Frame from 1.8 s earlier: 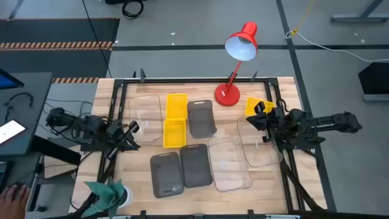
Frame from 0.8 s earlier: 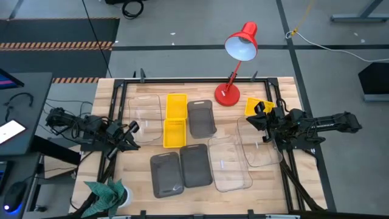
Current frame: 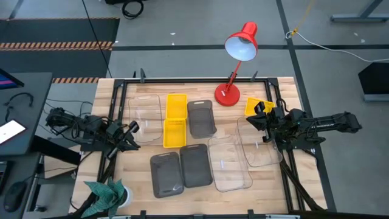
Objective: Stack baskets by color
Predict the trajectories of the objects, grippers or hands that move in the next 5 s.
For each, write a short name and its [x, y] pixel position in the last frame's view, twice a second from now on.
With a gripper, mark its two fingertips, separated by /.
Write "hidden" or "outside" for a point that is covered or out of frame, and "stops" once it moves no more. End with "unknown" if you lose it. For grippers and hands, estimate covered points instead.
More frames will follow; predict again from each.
robot's right gripper: [246, 118]/[246, 118] [249, 106]/[249, 105] [248, 106]/[248, 106] [236, 114]/[236, 113] [222, 129]/[222, 128] [218, 142]/[219, 140] [203, 136]/[204, 131] [191, 147]/[191, 141] [188, 146]/[188, 140] stops

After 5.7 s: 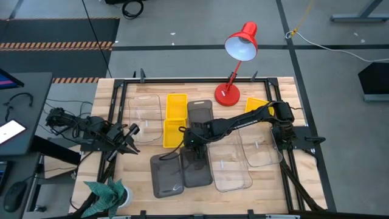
dark gray basket: [196, 165] [196, 165] [195, 162] [195, 149] [197, 130] [202, 111] [204, 114] [204, 118] [204, 122] stops
robot's right gripper: [191, 148]/[191, 144] [193, 147]/[193, 146] [193, 143]/[193, 143] [192, 129]/[192, 128] [195, 106]/[195, 106] [200, 89]/[200, 89] [203, 95]/[203, 95] [200, 105]/[200, 104] [199, 106]/[199, 100] [197, 108]/[197, 102] [201, 108]/[200, 102]

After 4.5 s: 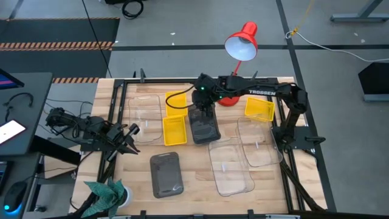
robot's left gripper: [139, 152]/[138, 154] [139, 152]/[138, 154] [139, 152]/[138, 154] [139, 153]/[138, 154] [139, 153]/[138, 154] [139, 152]/[138, 154] [139, 152]/[138, 154] [139, 152]/[138, 154] [139, 153]/[138, 153] [136, 147]/[135, 148] [146, 143]/[146, 144]
robot's right gripper: [197, 108]/[197, 102] [201, 108]/[200, 102] [200, 106]/[200, 106] [200, 106]/[200, 105] [200, 108]/[200, 108] [199, 110]/[199, 107] [187, 114]/[187, 108] [180, 138]/[180, 131] [180, 156]/[179, 148] [184, 160]/[184, 152] [186, 161]/[186, 153]

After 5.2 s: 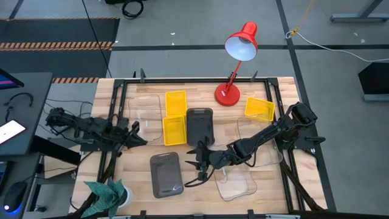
dark gray basket: [167, 175] [167, 175] [167, 175] [167, 175] [165, 175] [162, 176] [178, 158] [191, 135] [198, 122] [198, 125] [197, 128]
robot's left gripper: [147, 143]/[147, 143] [151, 160]/[151, 160] [155, 156]/[155, 158] [162, 153]/[162, 158] [162, 153]/[161, 158] [163, 155]/[163, 155] [177, 139]/[177, 139] [189, 109]/[189, 109] [196, 103]/[196, 103] [194, 107]/[194, 107] [194, 108]/[194, 112]
robot's right gripper: [186, 161]/[187, 153] [186, 160]/[187, 152] [185, 158]/[186, 150] [186, 158]/[187, 150] [190, 155]/[191, 147] [196, 152]/[197, 144] [210, 142]/[212, 135] [223, 136]/[225, 128] [230, 131]/[232, 123] stops

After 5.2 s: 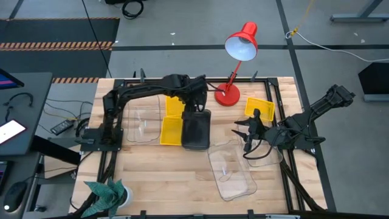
small yellow basket: [172, 131] [172, 131] [172, 131] [172, 131] [172, 131] [172, 131] [172, 131] [172, 130] [172, 122] [173, 110] [174, 100]
robot's left gripper: [196, 104]/[195, 110] [188, 123]/[187, 128] [175, 129]/[175, 134] [170, 136]/[170, 144] [173, 140]/[172, 147] [172, 141]/[172, 147] [172, 141]/[171, 146] [170, 143]/[170, 143] [169, 136]/[169, 136] [173, 121]/[173, 121] [174, 112]/[174, 112]
robot's right gripper: [232, 130]/[234, 122] [231, 128]/[233, 121] [229, 125]/[231, 118] [228, 124]/[230, 117] [227, 126]/[229, 119] [224, 129]/[226, 122] stops

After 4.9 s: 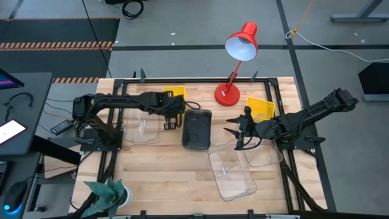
robot's left gripper: [174, 112]/[174, 112] [174, 114]/[174, 115] [173, 108]/[174, 116] [154, 129]/[154, 135] [142, 134]/[142, 142] [147, 136]/[148, 144] [147, 134]/[148, 145] [146, 137]/[147, 145] [146, 142]/[146, 146] [148, 145]/[148, 145] [153, 145]/[153, 145]
robot's right gripper: [224, 128]/[226, 121] [224, 128]/[226, 121] [224, 128]/[226, 121] [224, 128]/[226, 121] [224, 130]/[226, 122] [223, 129]/[225, 121] [223, 130]/[224, 123] [222, 132]/[223, 124] [222, 132]/[223, 125] stops

